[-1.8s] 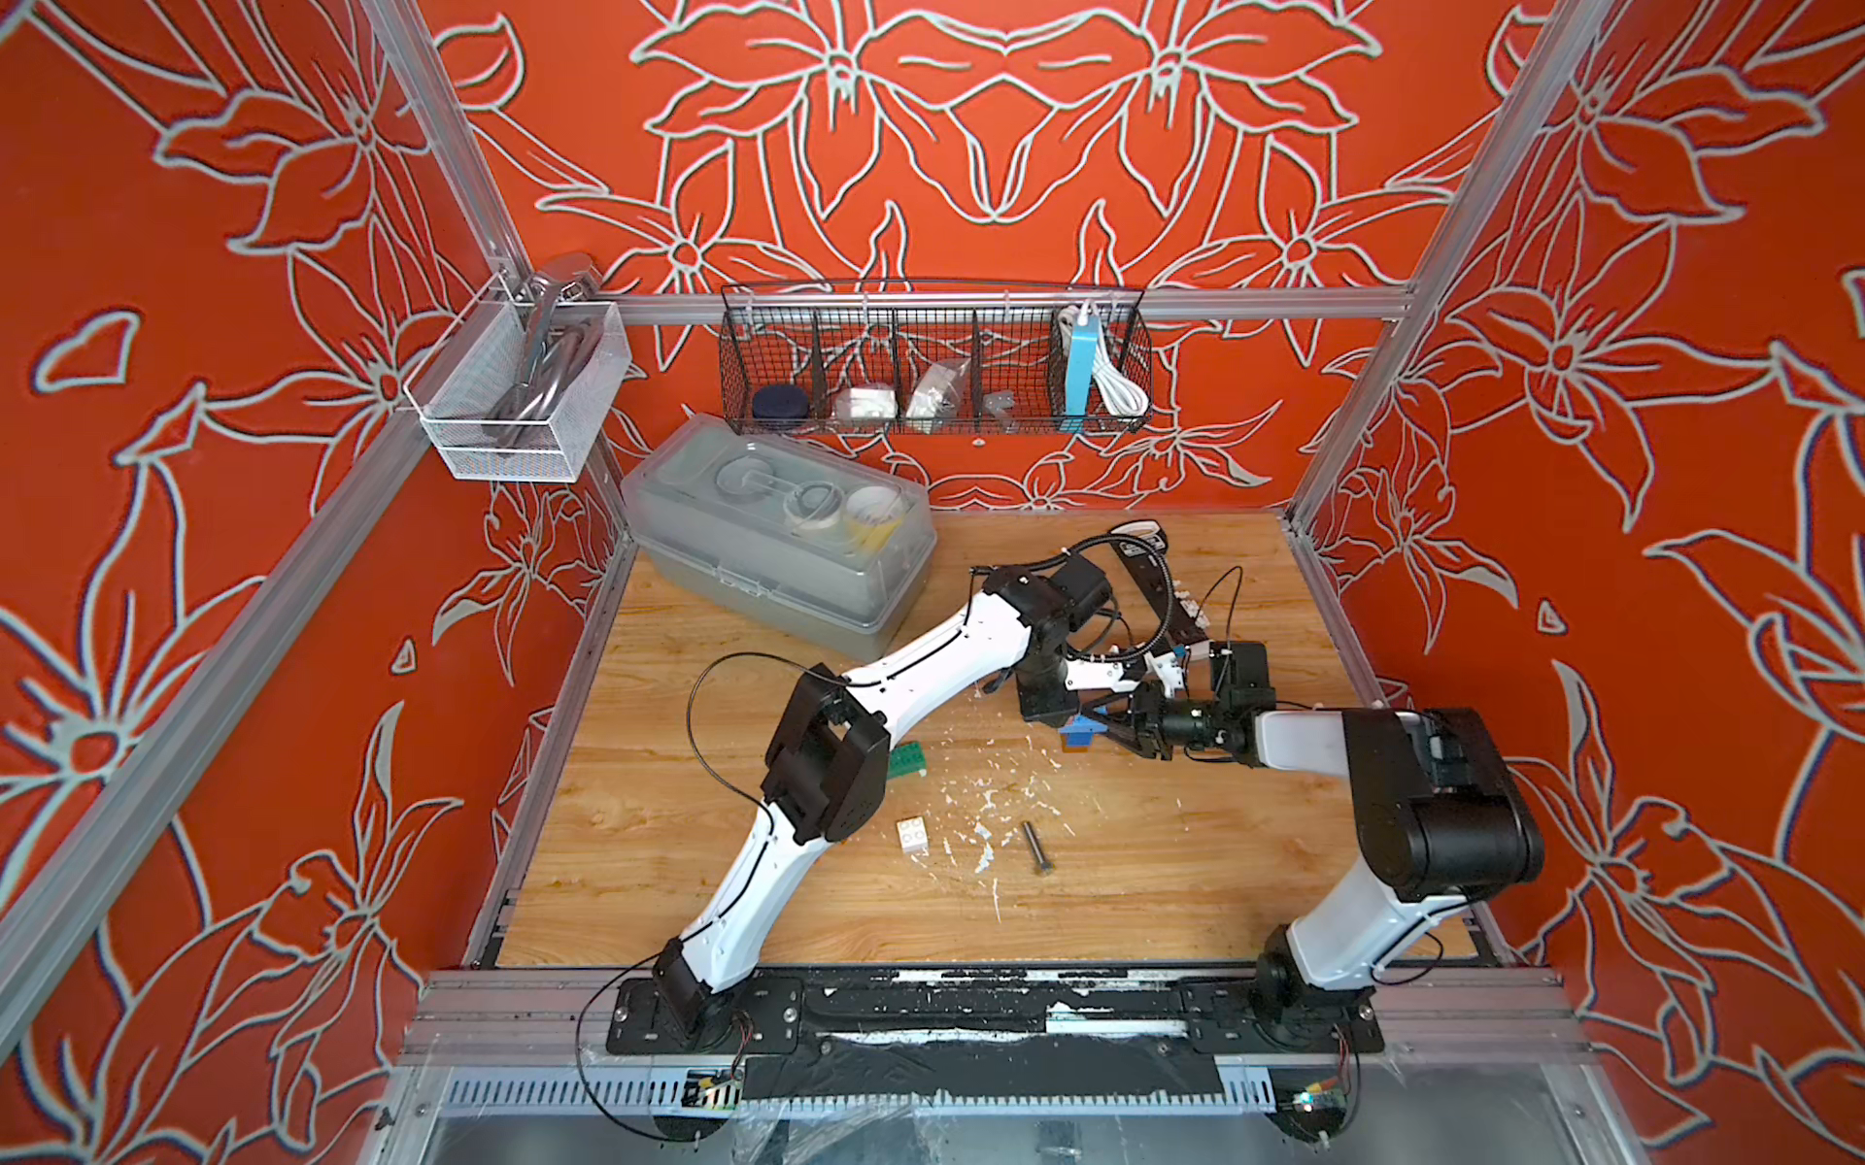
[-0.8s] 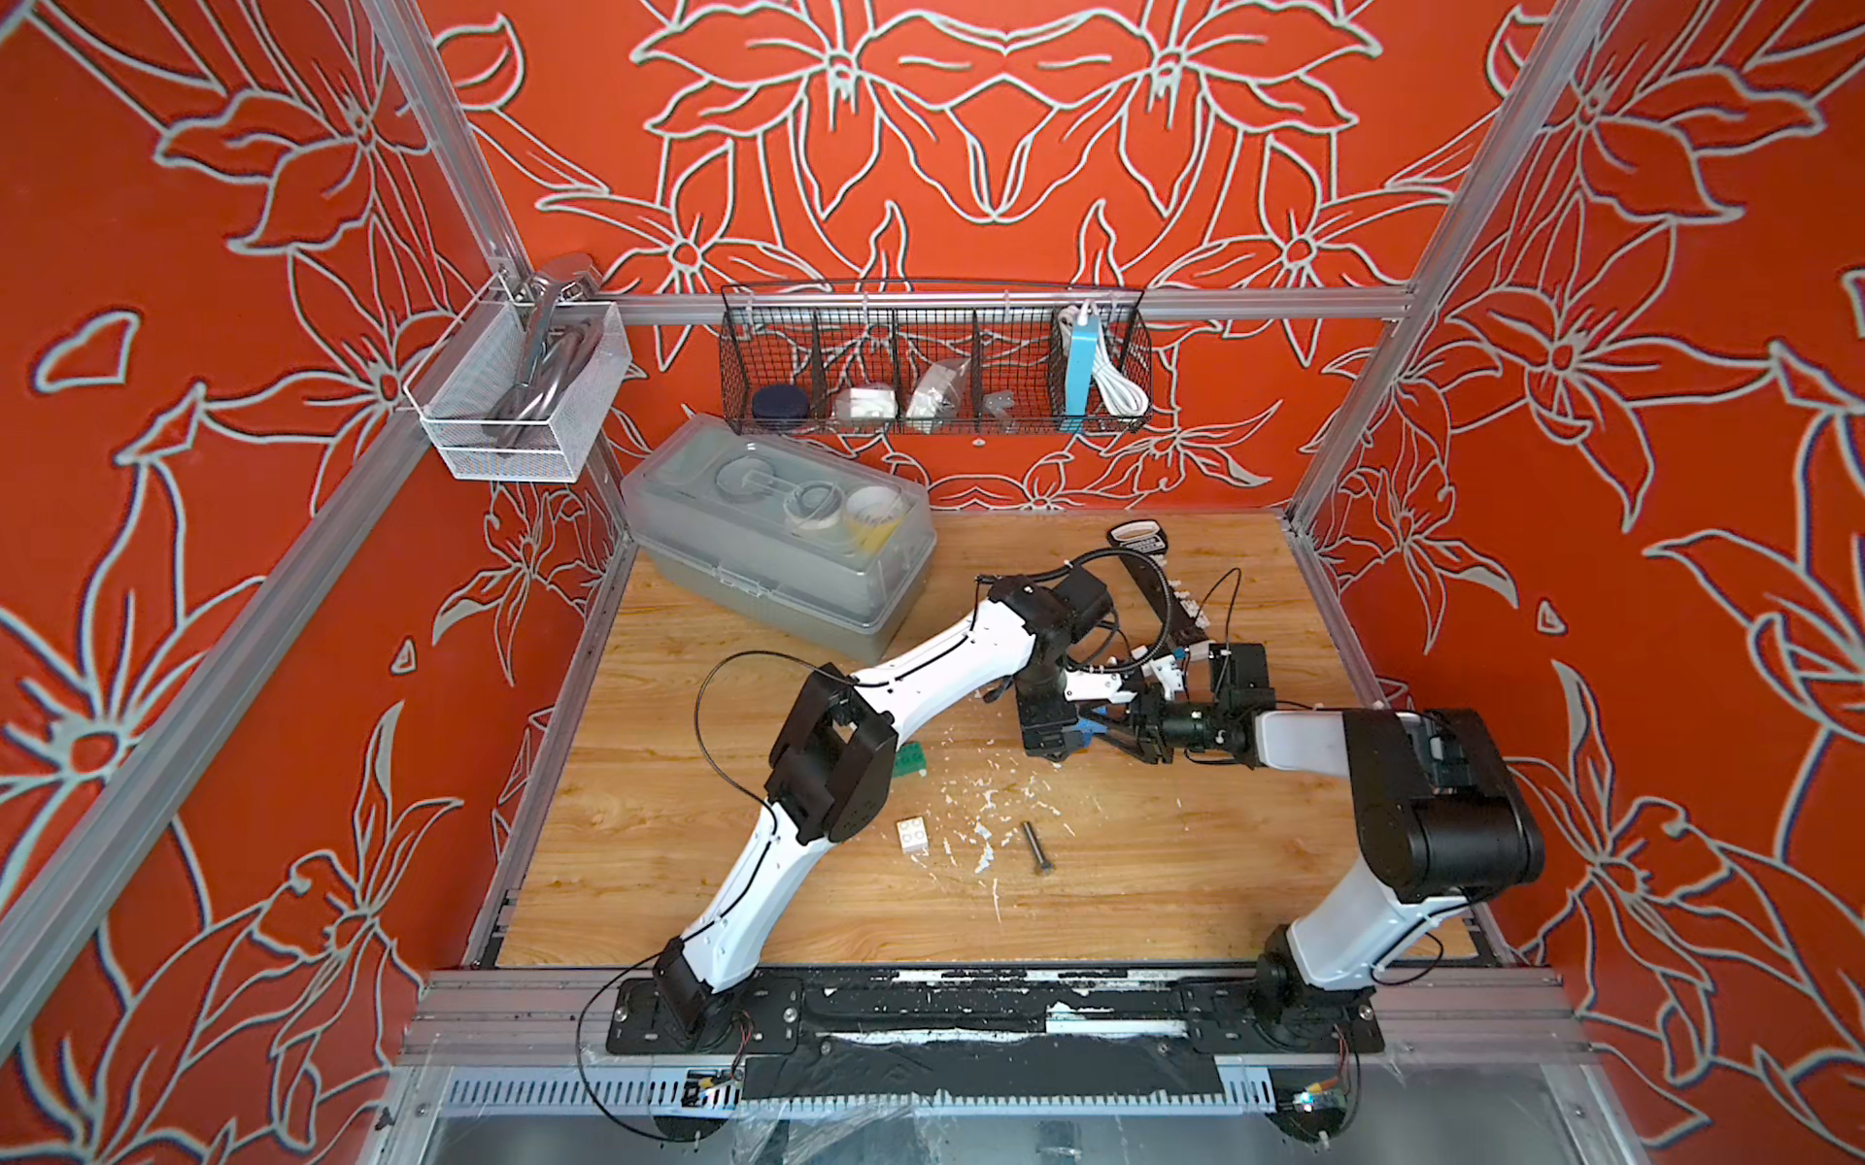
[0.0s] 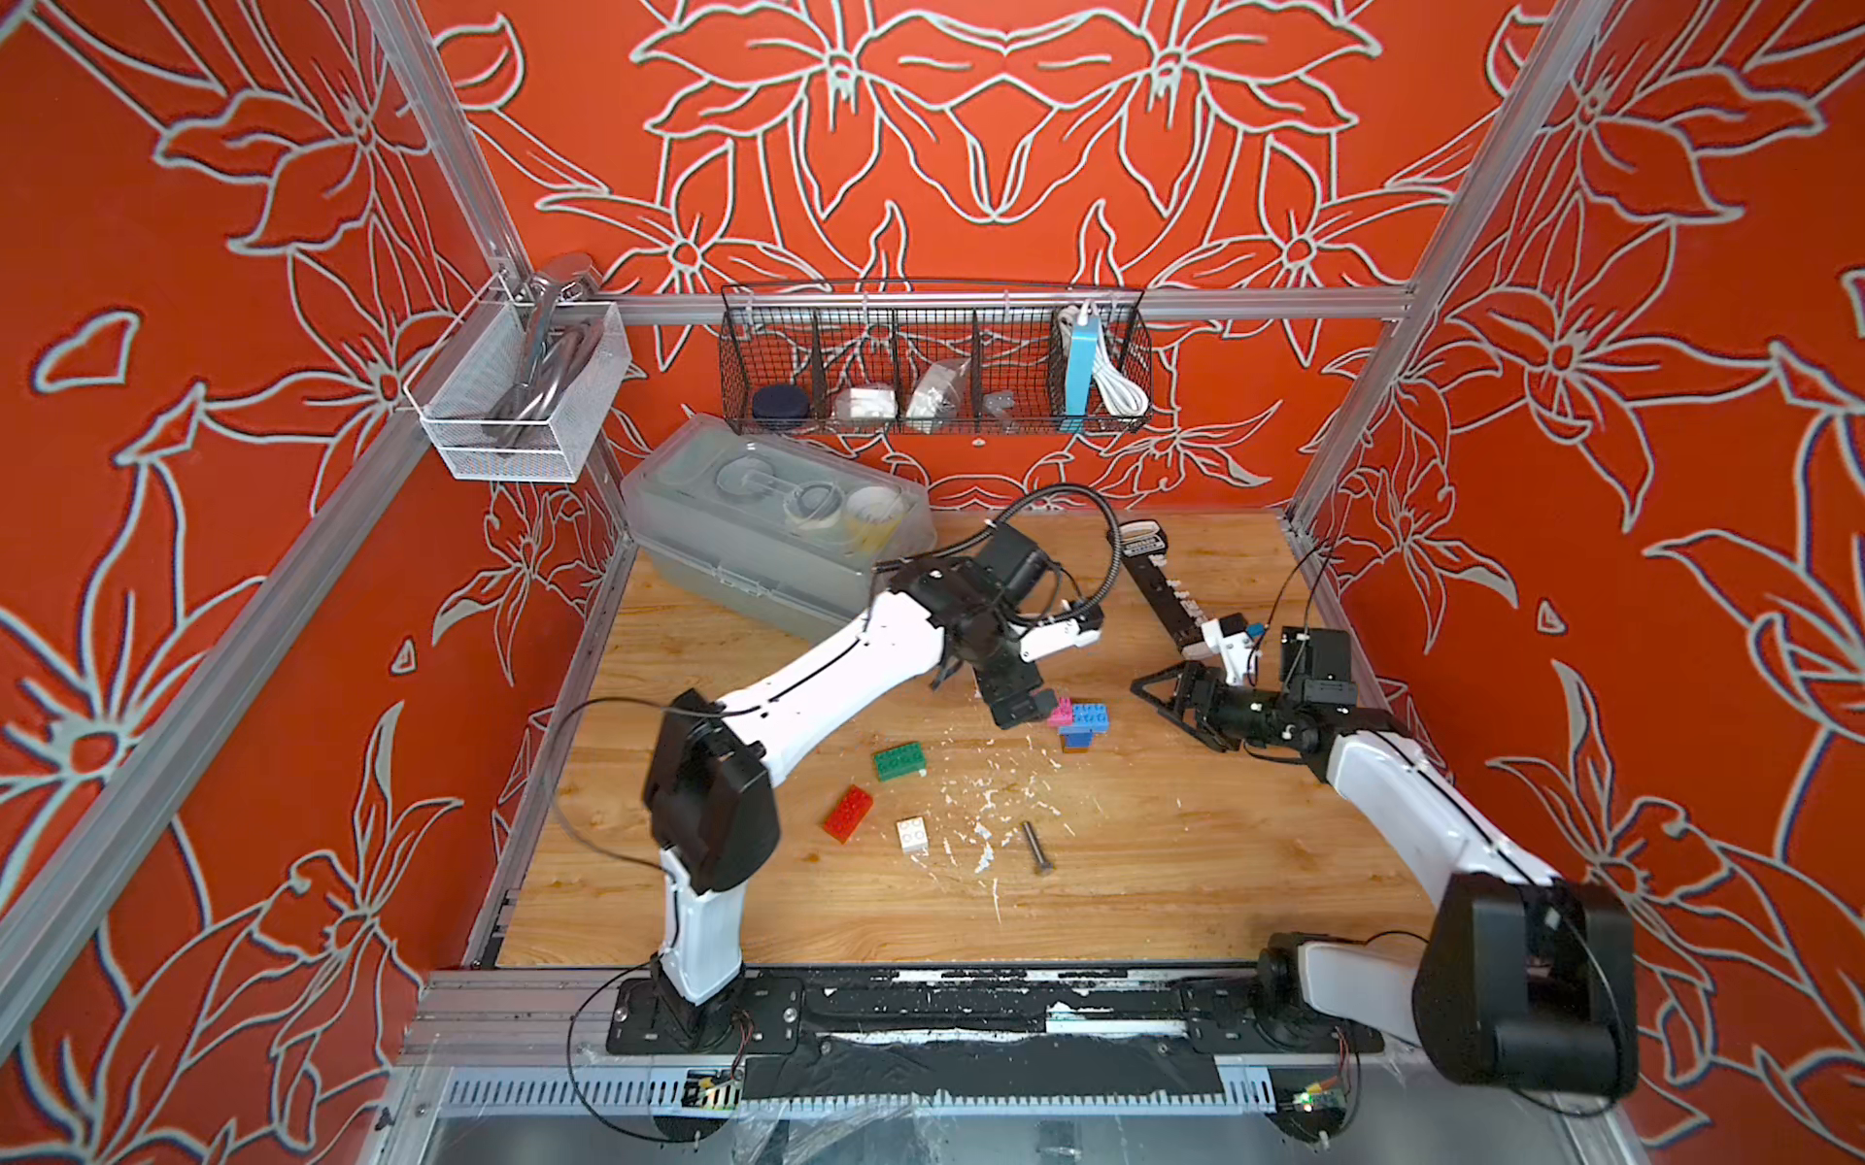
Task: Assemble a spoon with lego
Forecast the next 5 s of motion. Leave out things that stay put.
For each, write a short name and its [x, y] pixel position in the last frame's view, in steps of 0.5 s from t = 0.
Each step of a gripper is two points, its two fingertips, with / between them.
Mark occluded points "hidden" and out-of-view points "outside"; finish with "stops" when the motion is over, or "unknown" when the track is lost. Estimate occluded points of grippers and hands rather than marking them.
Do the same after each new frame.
green lego brick: [900, 760] hidden hidden hidden hidden hidden hidden hidden [1093, 696] stops
robot's left gripper: [1017, 645]/[1044, 714] [796, 668]/[867, 680] [736, 714]/[809, 701] [730, 725]/[803, 709] [734, 728]/[806, 712] [763, 717]/[833, 712] [832, 721]/[894, 736] [880, 736]/[936, 766] [900, 746]/[953, 784] stops
robot's right gripper: [1133, 687]/[1159, 709] [1016, 707]/[1060, 682] [899, 788]/[921, 739] [889, 775]/[906, 733] [912, 748]/[924, 726] [927, 722]/[937, 701] [1099, 691]/[1106, 669] [1121, 718]/[1120, 694] [1103, 708]/[1099, 685] stops

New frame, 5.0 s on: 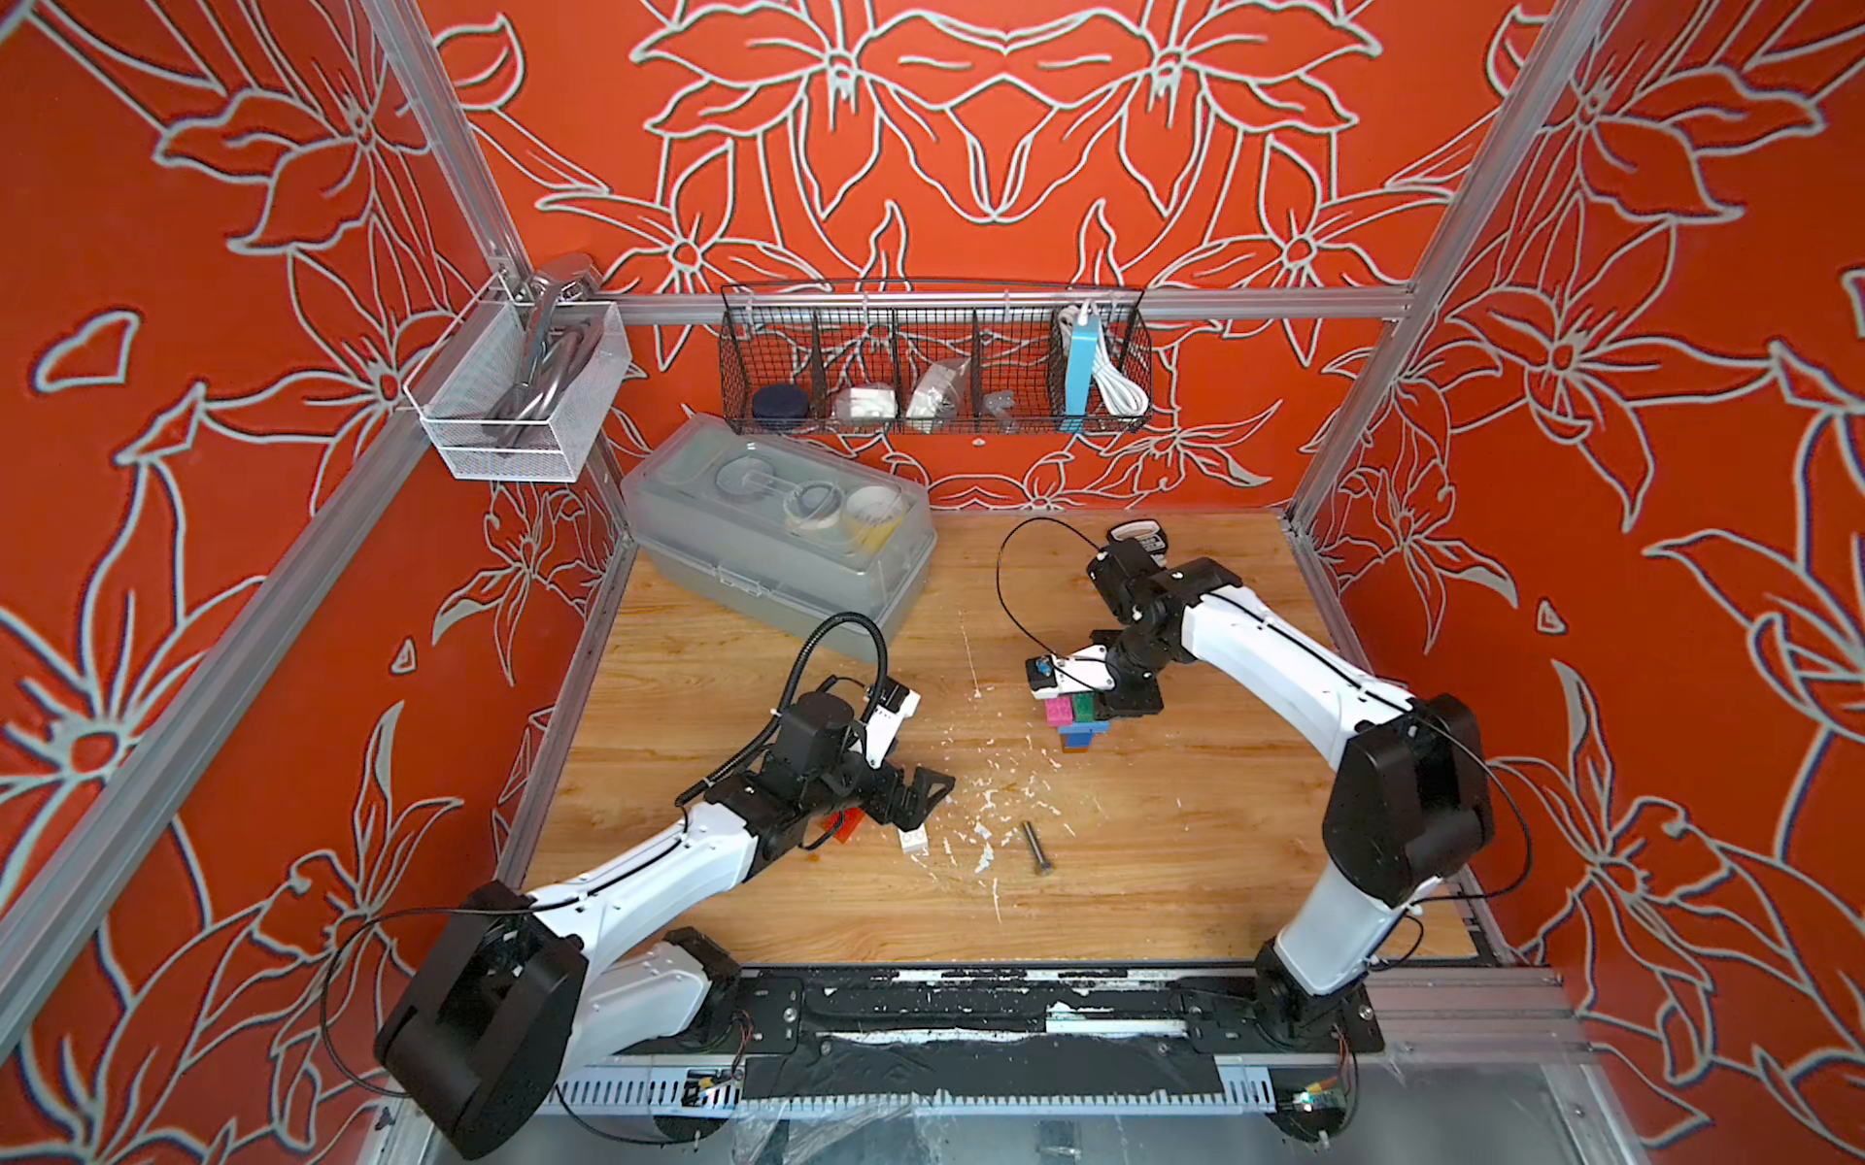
robot's left gripper: [899, 747]/[952, 784] [898, 746]/[951, 783] [897, 746]/[950, 783] [895, 745]/[948, 783] [891, 747]/[945, 784] [888, 743]/[943, 781] [887, 744]/[942, 783] [878, 742]/[936, 777] [831, 746]/[903, 760] [802, 825]/[863, 831] [824, 801]/[864, 808]
robot's right gripper: [1099, 716]/[1094, 694] [1097, 717]/[1092, 695] [1095, 717]/[1091, 696] [1092, 719]/[1088, 698] [1085, 719]/[1081, 698] [1082, 718]/[1078, 697] [1082, 734]/[1076, 692] [1086, 717]/[1085, 669] [1079, 666]/[1111, 615] stops

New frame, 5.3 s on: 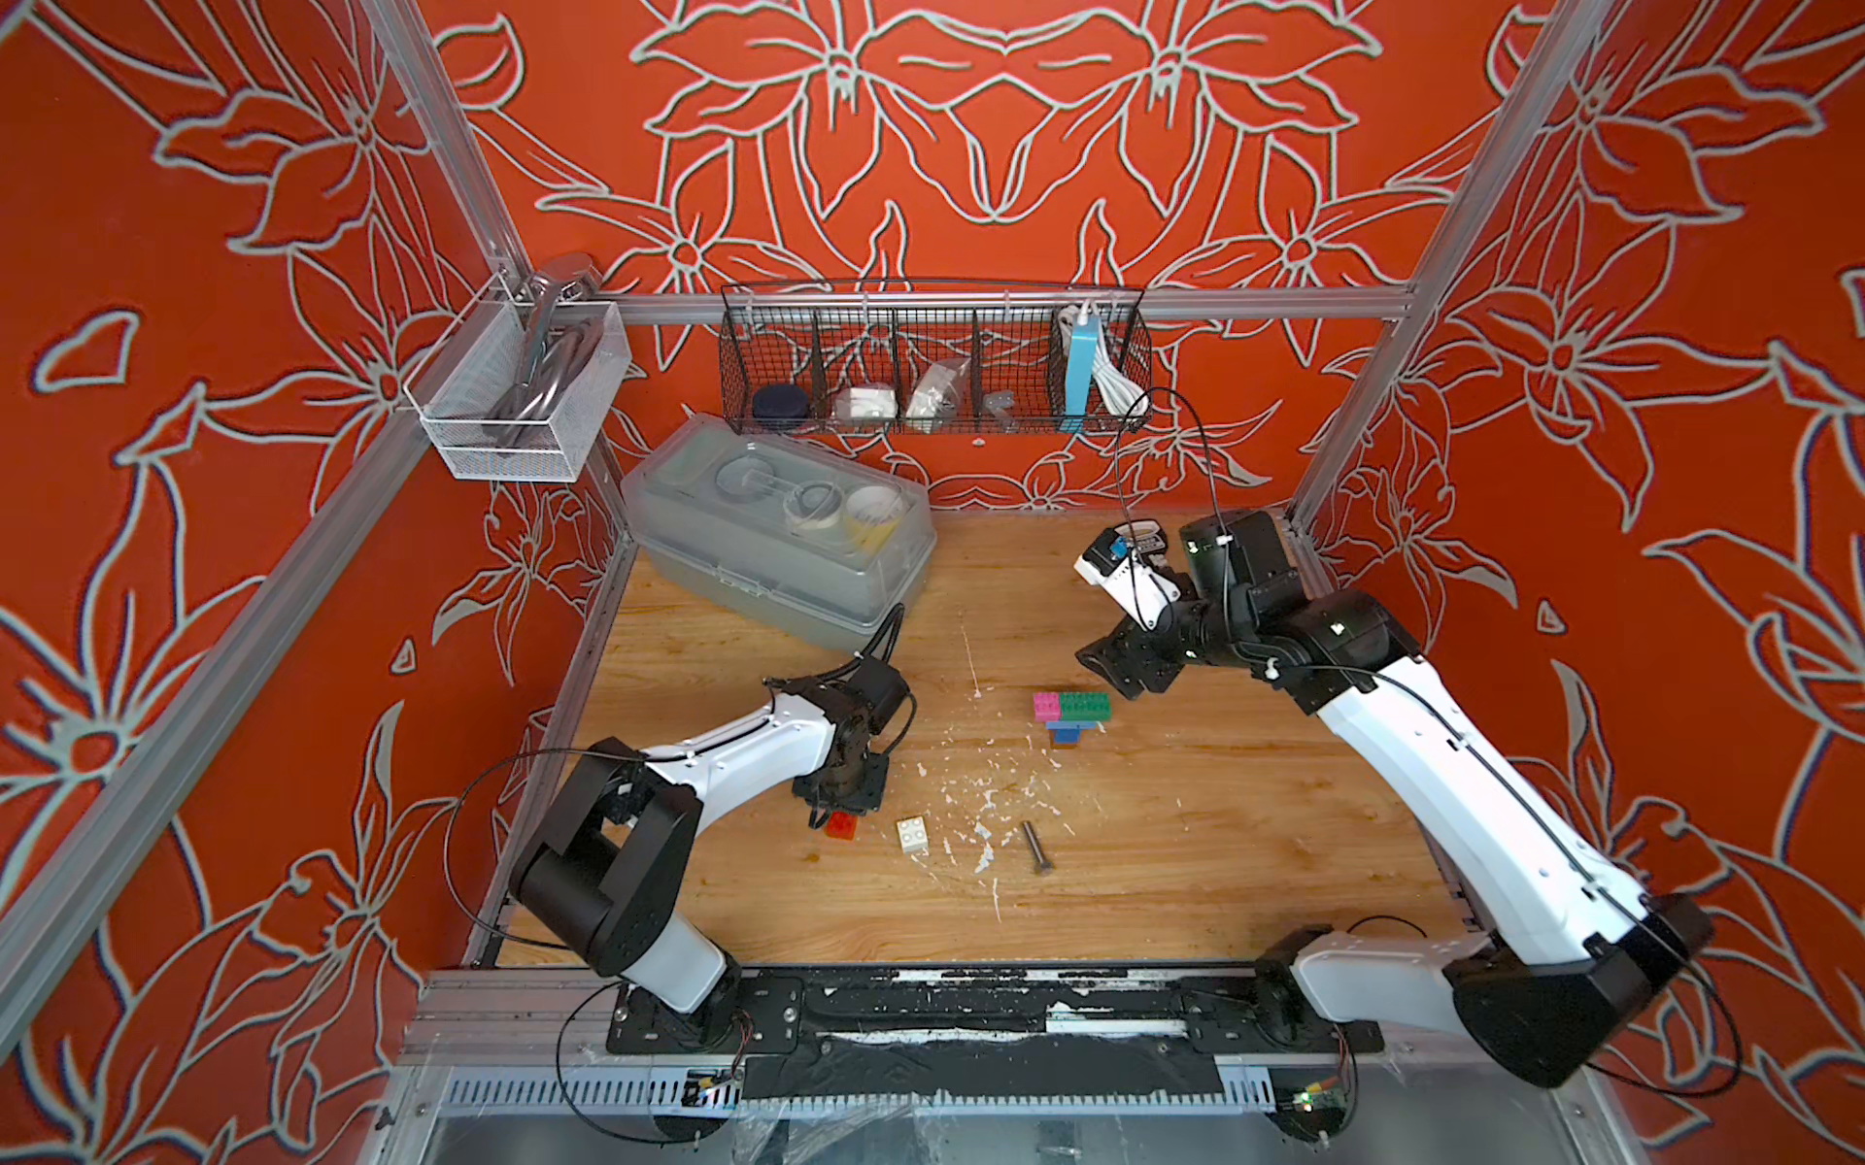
red lego brick: [842, 815] [912, 746] [959, 781] [959, 781] [959, 781] [959, 781] [973, 783] stops
robot's left gripper: [837, 799]/[857, 803] [909, 734]/[928, 737] [949, 759]/[987, 766] [861, 729]/[909, 725] [792, 761]/[839, 746] stops
robot's right gripper: [1078, 657]/[1120, 607] [1087, 652]/[1134, 608] [1091, 660]/[1141, 616] [1059, 678]/[1108, 640] [945, 750]/[990, 715] [937, 769]/[980, 731] [960, 782]/[994, 751] [958, 783]/[989, 759] stops

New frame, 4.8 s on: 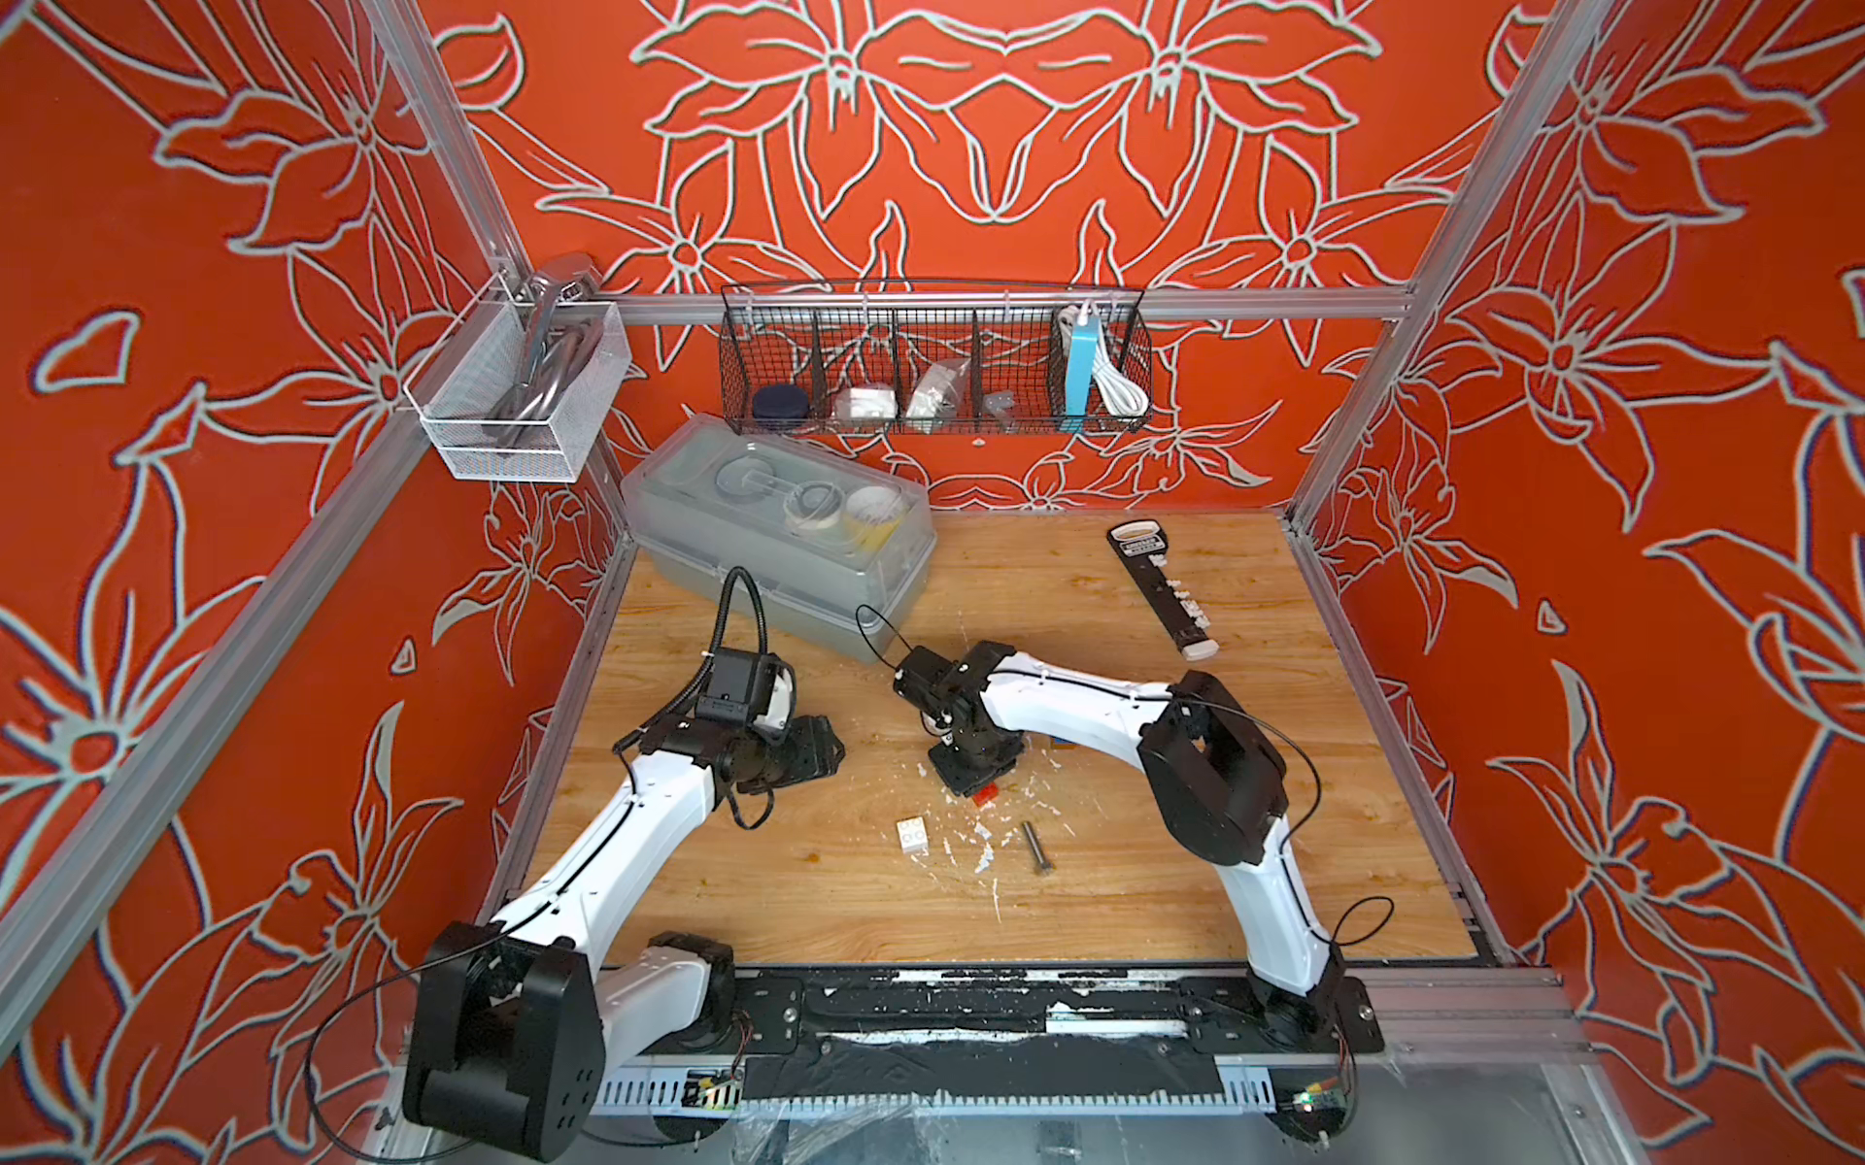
red lego brick: [979, 781] [979, 781] [979, 780] [997, 755] [1042, 698] [1075, 677] [1079, 692] stops
robot's left gripper: [795, 764]/[842, 751] [796, 764]/[843, 751] [796, 764]/[843, 751] [796, 764]/[843, 751] [812, 761]/[858, 754] [853, 773]/[898, 778] [873, 793]/[917, 805] stops
robot's right gripper: [968, 788]/[986, 775] [963, 784]/[987, 766] [966, 781]/[988, 765] [968, 783]/[988, 769] [988, 755]/[1004, 740] [1080, 689]/[1087, 668] [1083, 709]/[1081, 688] stops

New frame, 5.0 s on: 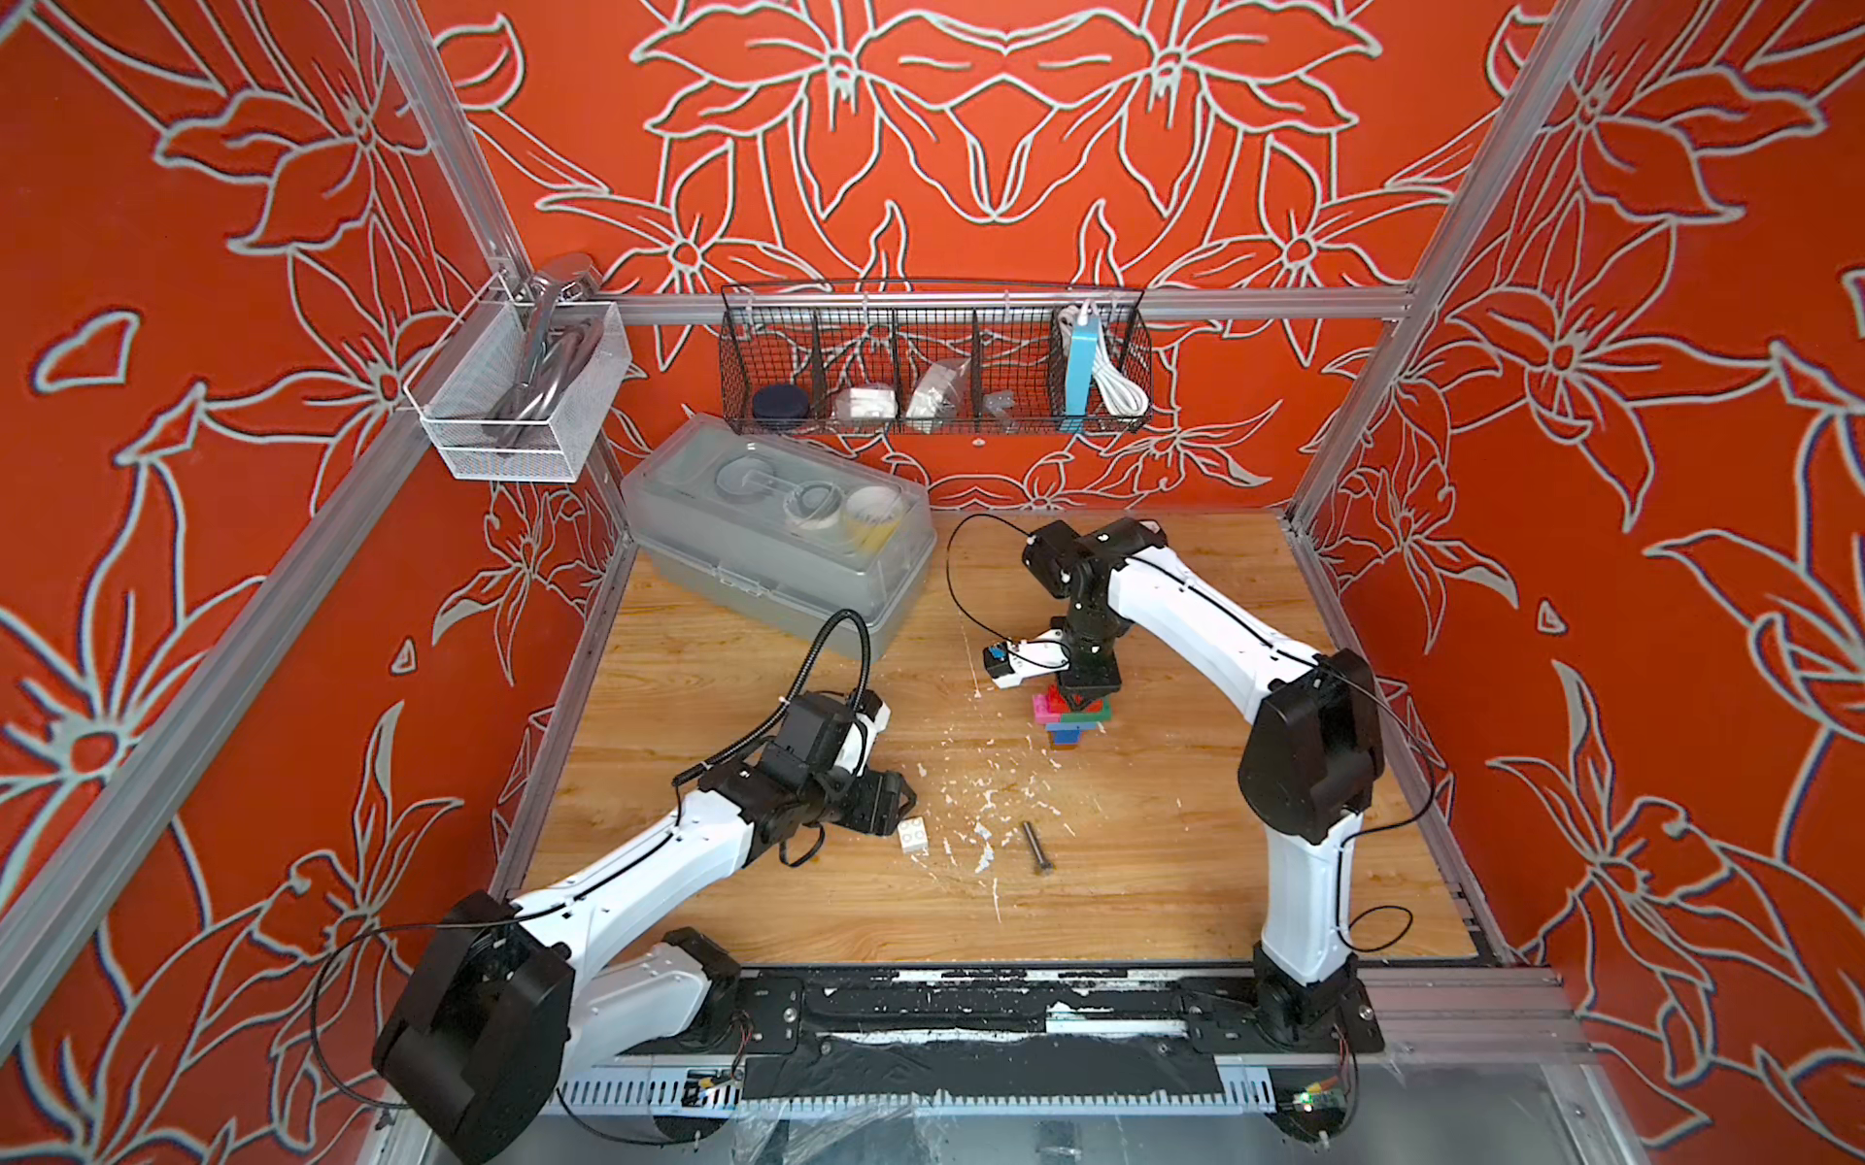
robot's left gripper: [869, 788]/[913, 801] [868, 787]/[913, 800] [867, 783]/[912, 796] [866, 781]/[911, 793] [865, 780]/[911, 793] [864, 781]/[910, 794] [839, 778]/[892, 789] [785, 779]/[842, 765] [781, 804]/[834, 785] stops
robot's right gripper: [1075, 707]/[1071, 688] [1075, 710]/[1071, 691] [1072, 716]/[1068, 697] [1071, 712]/[1068, 692] [1069, 719]/[1067, 689] [1067, 727]/[1066, 670] [1059, 667]/[1079, 601] [969, 752]/[1013, 708] [899, 819]/[942, 789] [898, 835]/[928, 815] [903, 837]/[932, 818]

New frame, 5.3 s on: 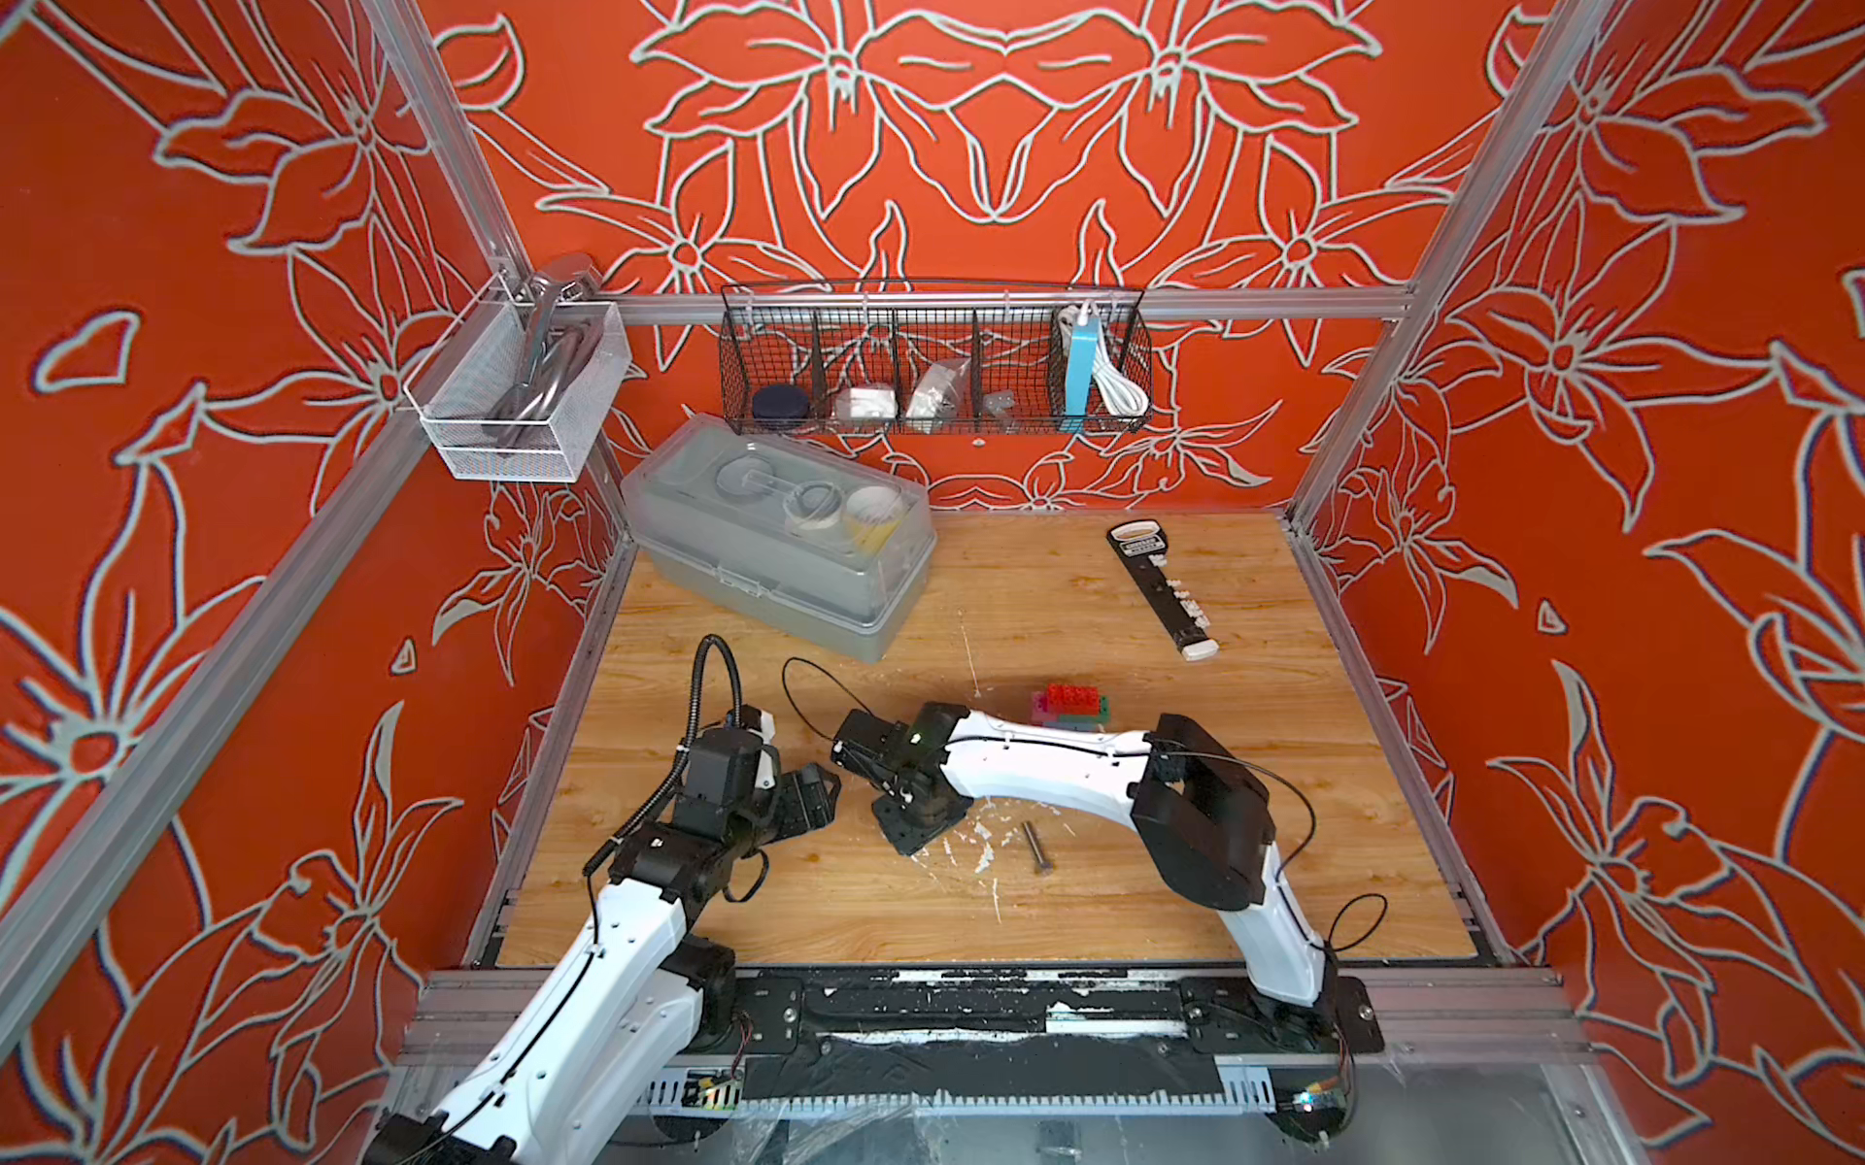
white lego brick: [915, 842] [915, 842] hidden [1075, 679] stops
robot's left gripper: [785, 799]/[837, 783] [790, 800]/[843, 787] [843, 793]/[895, 797] [888, 794]/[938, 809] stops
robot's right gripper: [907, 838]/[931, 821] [921, 827]/[939, 811] [1065, 701]/[1070, 676] [1080, 686]/[1077, 664] [1081, 693]/[1078, 672] [1079, 692]/[1077, 671] [1077, 695]/[1075, 674] [1076, 702]/[1074, 681] [1075, 702]/[1074, 681] [1077, 709]/[1075, 672] [1071, 721]/[1069, 685]

